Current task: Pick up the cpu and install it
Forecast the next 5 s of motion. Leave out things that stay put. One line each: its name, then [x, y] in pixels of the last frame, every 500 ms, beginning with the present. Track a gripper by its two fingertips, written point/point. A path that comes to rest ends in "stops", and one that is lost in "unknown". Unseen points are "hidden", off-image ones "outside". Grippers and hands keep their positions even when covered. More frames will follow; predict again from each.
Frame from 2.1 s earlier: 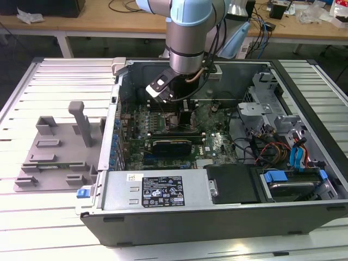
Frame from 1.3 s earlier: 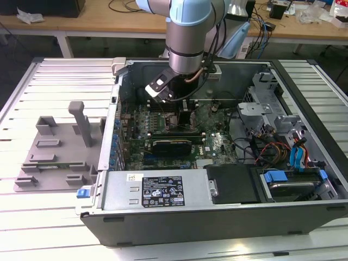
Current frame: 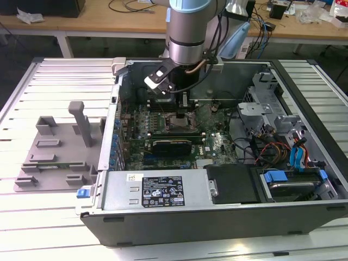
gripper: [180, 120]/[180, 117] [180, 116]/[180, 116] [180, 115]/[180, 115] [180, 114]/[180, 113] [181, 110]/[181, 110] [181, 107]/[181, 107] [181, 105]/[181, 105] [181, 102]/[181, 102] [182, 100]/[182, 100] [182, 96]/[182, 96] [182, 93]/[182, 93]

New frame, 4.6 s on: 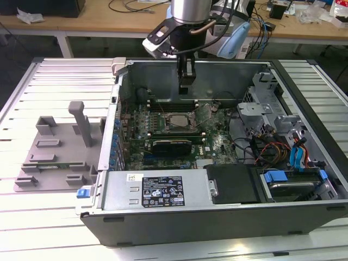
gripper: [182, 95]/[182, 95] [183, 93]/[182, 92] [183, 89]/[183, 88] [186, 89]/[186, 88] [190, 89]/[190, 88] [193, 89]/[193, 89] [199, 89]/[198, 89] [204, 89]/[203, 89] [207, 89]/[207, 89] [209, 91]/[209, 91] [212, 93]/[212, 92]

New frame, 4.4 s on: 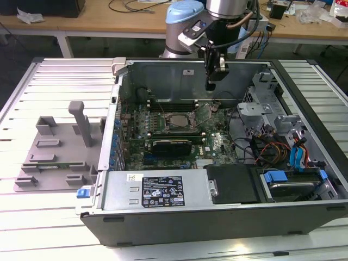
metal CPU socket retention frame: [202, 115] [202, 115] [202, 115] [202, 115] [202, 115] [202, 115] [202, 115] [202, 115] [199, 114] [195, 113] [191, 113]
gripper: [209, 91]/[209, 91] [212, 92]/[212, 92] [214, 95]/[214, 94] [216, 98]/[216, 98] [217, 101]/[217, 101] [218, 104]/[218, 103] [218, 107]/[218, 107] [215, 111]/[215, 110] [211, 111]/[211, 111] [205, 111]/[205, 111] [197, 111]/[197, 111]

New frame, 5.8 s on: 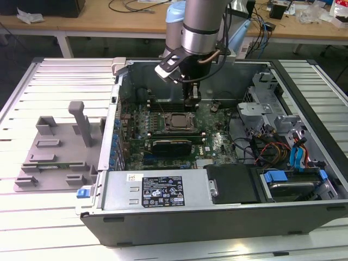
gripper: [187, 111]/[187, 111] [184, 113]/[184, 113] [181, 115]/[181, 115] [180, 117]/[180, 117] [179, 119]/[179, 119] [179, 121]/[179, 121] [178, 122]/[178, 122] [178, 121]/[178, 121] [173, 120]/[173, 120] [173, 121]/[173, 121] [176, 120]/[176, 120]

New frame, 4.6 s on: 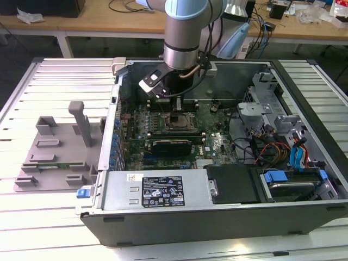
gripper: [173, 121]/[173, 121] [177, 119]/[177, 119] [179, 113]/[179, 113] [180, 107]/[180, 107] [180, 102]/[180, 102] stops

